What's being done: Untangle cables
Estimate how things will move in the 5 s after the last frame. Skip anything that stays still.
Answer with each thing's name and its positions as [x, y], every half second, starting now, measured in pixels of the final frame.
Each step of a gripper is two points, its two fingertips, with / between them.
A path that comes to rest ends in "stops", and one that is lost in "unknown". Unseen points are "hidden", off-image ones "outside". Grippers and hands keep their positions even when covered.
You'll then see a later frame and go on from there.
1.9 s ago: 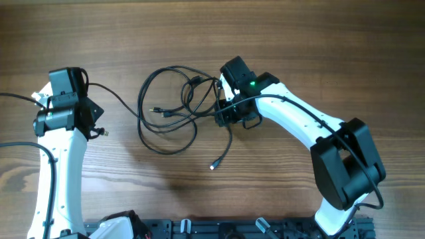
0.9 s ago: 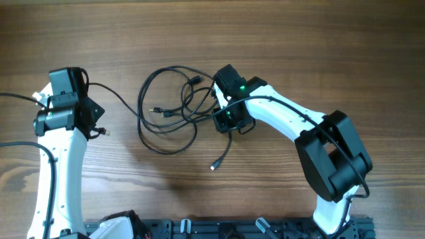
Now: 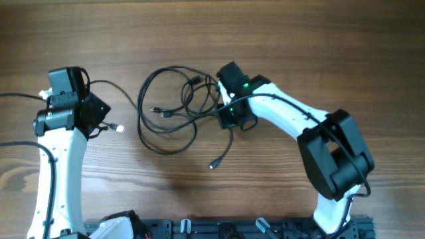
thin black cable: [159, 104] [207, 66] [285, 55] [323, 46] [329, 71] [334, 87] [337, 100] [339, 112] [340, 123] [340, 119] [340, 117]
robot's left gripper: [93, 115]/[93, 115] [148, 67]/[148, 67] [219, 56]/[219, 56] [233, 49]/[233, 49] [249, 67]/[249, 67] [245, 78]/[245, 79] [251, 92]/[251, 92] [254, 96]/[254, 96] [256, 100]/[256, 102] [255, 100]/[256, 104] [259, 96]/[260, 96]
robot's right gripper: [226, 122]/[226, 122] [279, 88]/[280, 88] [349, 67]/[350, 67] [403, 48]/[404, 49] [422, 51]/[422, 51] outside outside outside outside outside outside

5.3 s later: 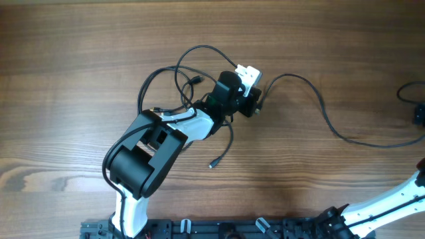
thin black cable: [340, 116] [341, 116] [342, 116] [341, 115] [339, 114] [339, 113] [339, 113] [339, 113] [339, 113] [339, 113] [330, 104]
robot's left gripper: [261, 92]/[261, 92] [255, 90]/[255, 90] [250, 89]/[250, 89] [246, 88]/[246, 88] [246, 87]/[246, 88] [244, 91]/[244, 91] [248, 95]/[248, 95] [247, 104]/[247, 104] stops
robot's right gripper: [417, 110]/outside [415, 126]/outside [418, 149]/outside outside outside [407, 81]/outside [412, 61]/outside [365, 101]/[382, 128] [362, 112]/[381, 140] [355, 120]/[372, 147] [356, 98]/[370, 122]

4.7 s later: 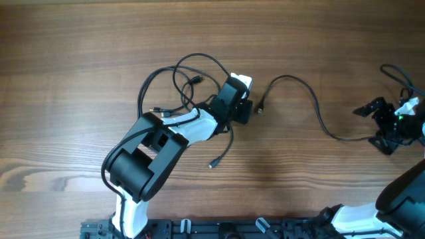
thin black cable: [339, 113] [324, 98] [317, 91] [318, 91] [318, 92] [318, 89] [321, 93] [324, 99] [327, 102] [329, 106] [329, 106]
robot's right gripper: [355, 111]/[370, 137] [336, 84]/[352, 105] [339, 74]/[357, 95] [339, 69]/[363, 84] [339, 74]/[365, 87] [329, 80]/[354, 89] [324, 80]/[345, 87] [329, 75]/[350, 83] [338, 73]/[359, 86] [363, 84]/[385, 106] [361, 82]/[382, 103]

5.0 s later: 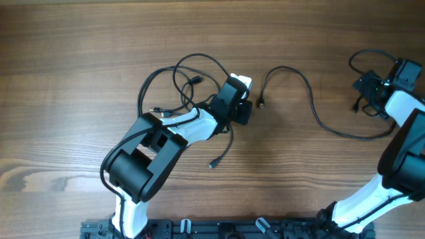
thin black cable: [329, 106] [340, 92] [359, 89] stops
robot's left gripper: [246, 106]/[246, 107] [247, 108]/[247, 108] [250, 110]/[250, 110] [251, 110]/[251, 110] [221, 93]/[221, 93] [141, 106]/[141, 106] [118, 109]/[124, 106] [121, 109]/[125, 107] stops
robot's right gripper: [361, 82]/[382, 103] [390, 58]/[408, 79] [422, 56]/outside [408, 45]/outside [311, 43]/[340, 52] [247, 100]/[274, 91] [222, 125]/[242, 112] [221, 146]/[242, 137] [207, 136]/[226, 127] [219, 120]/[235, 104] [212, 122]/[217, 110]

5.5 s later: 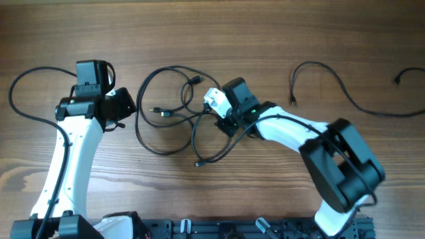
long black cable with large plugs: [186, 108] [191, 84] [200, 76] [209, 72] [216, 69] [217, 67] [218, 65] [199, 68] [211, 71] [226, 67] [232, 68]
short black cable with small plugs: [165, 112] [166, 112] [167, 112] [168, 113] [170, 114] [173, 114] [176, 114] [181, 116] stops
robot's left gripper: [124, 107]/[125, 107] [129, 111]/[156, 99] [141, 96]/[168, 91] [165, 77]/[189, 92] [179, 55]/[201, 72] [196, 64]/[197, 65] [165, 43]/[165, 44] [104, 31]/[106, 31] [155, 47]/[156, 48] [156, 60]/[185, 75] [165, 89]/[190, 105]
robot's right gripper: [218, 117]/[218, 117] [228, 59]/[228, 59] [250, 49]/[251, 49] [254, 49]/[254, 49] [259, 53]/[259, 52] [271, 46]/[272, 45] [284, 41]/[284, 41] [271, 45]/[271, 45] [282, 45]/[282, 45] [304, 52]/[304, 52] [318, 59]/[319, 59]

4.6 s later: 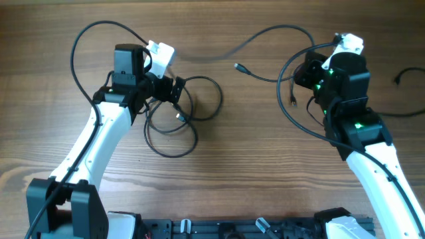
long black cable with large plugs: [229, 66] [233, 68] [237, 69] [238, 70] [238, 70] [240, 71] [255, 63] [274, 48] [285, 34] [288, 28] [284, 27]
robot's left gripper: [157, 69]/[184, 83] [155, 90]/[182, 101] [139, 115]/[165, 109] [159, 119]/[177, 108] [155, 128]/[173, 108] [160, 126]/[164, 121] [154, 109]/[154, 109] [154, 73]/[154, 73] [169, 32]/[169, 32] [186, 36]/[186, 36] [181, 38]/[181, 38]
robot's right gripper: [310, 54]/[310, 54] [318, 60]/[319, 60] [316, 61]/[316, 61] [316, 62]/[316, 62] [315, 62]/[316, 63] [315, 63]/[316, 63] [329, 60]/[329, 60] [420, 64]/[420, 64] [413, 48]/[413, 48] [407, 34]/[407, 34] [393, 34]/[393, 34]

